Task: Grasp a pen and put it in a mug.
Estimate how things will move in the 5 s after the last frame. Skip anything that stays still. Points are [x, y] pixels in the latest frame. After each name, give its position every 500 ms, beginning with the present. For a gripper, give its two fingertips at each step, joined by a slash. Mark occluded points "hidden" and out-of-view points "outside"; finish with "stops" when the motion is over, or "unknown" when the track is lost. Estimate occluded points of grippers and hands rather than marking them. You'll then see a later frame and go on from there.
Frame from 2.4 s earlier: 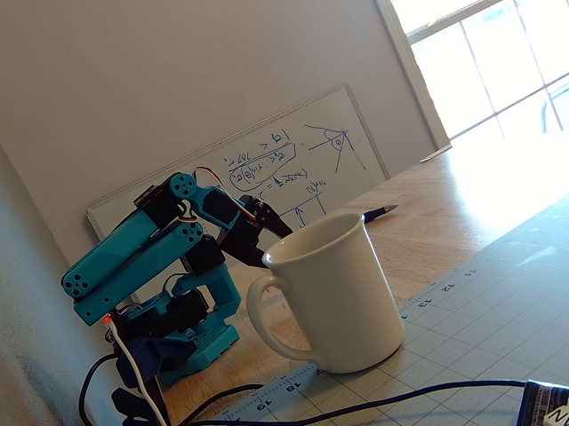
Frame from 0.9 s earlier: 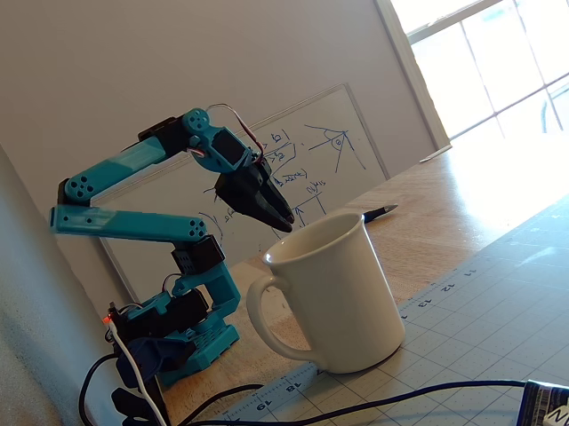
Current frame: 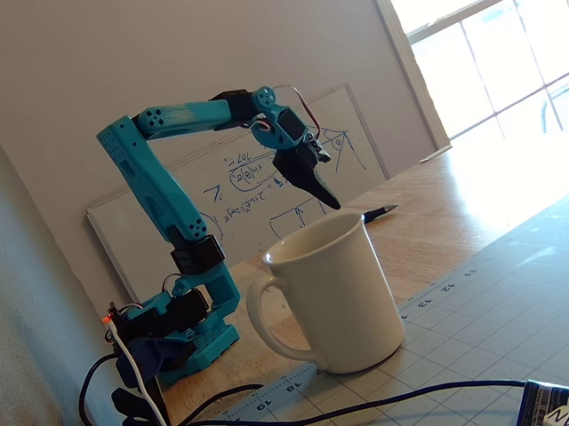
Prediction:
dark blue pen with silver tip: [356, 220] [356, 220] [356, 220] [356, 220] [356, 220] [356, 220] [357, 218] [358, 216] [353, 161] [346, 93] [334, 42]
gripper: [339, 205]/[338, 179] [360, 181]/[343, 155] [357, 178]/[326, 176] [367, 183]/[346, 184] [379, 208]/[359, 207] [381, 222]/[362, 221] [381, 216]/[373, 216] [379, 215]/[375, 215] [398, 123]/[394, 123] [383, 13]/[380, 14] outside

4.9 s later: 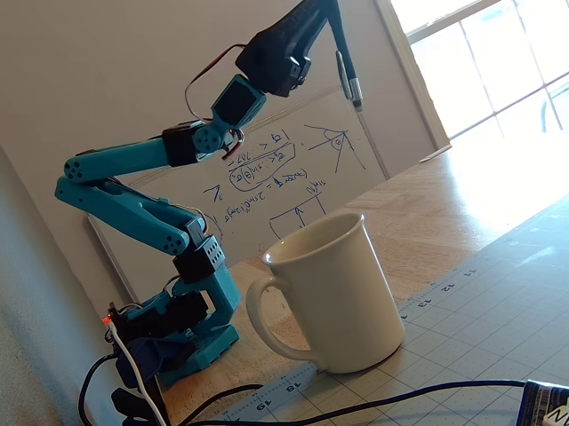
dark blue pen with silver tip: [340, 38] [308, 59] [296, 99] [277, 122] [286, 111] [298, 121] [313, 163] [330, 192] [314, 248] [329, 271] [326, 276]
gripper: outside outside [304, 51]/[310, 54] [284, 72]/[293, 73] [299, 81]/[307, 83] [302, 54]/[311, 56] [332, 133]/[340, 134] [333, 137]/[340, 138] [333, 135]/[357, 137] [336, 79]/[353, 81] [365, 98]/[356, 75]

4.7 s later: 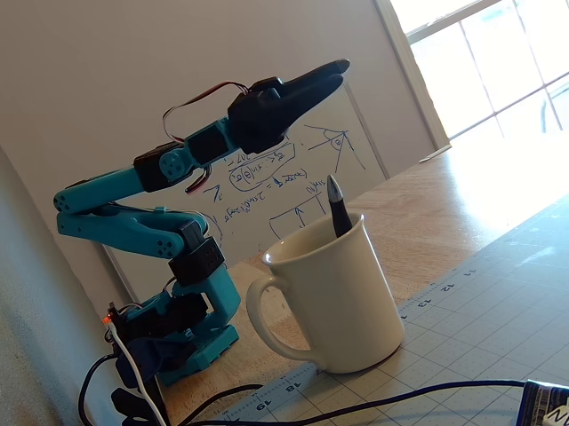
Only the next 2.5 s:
dark blue pen with silver tip: [350, 264] [309, 285] [345, 273] [334, 280] [328, 283] [322, 285]
gripper: [348, 74]/[353, 64] [360, 126]/[354, 101] [313, 185]/[316, 163] [300, 208]/[301, 198] [301, 227]/[301, 225] [298, 251]/[299, 249]

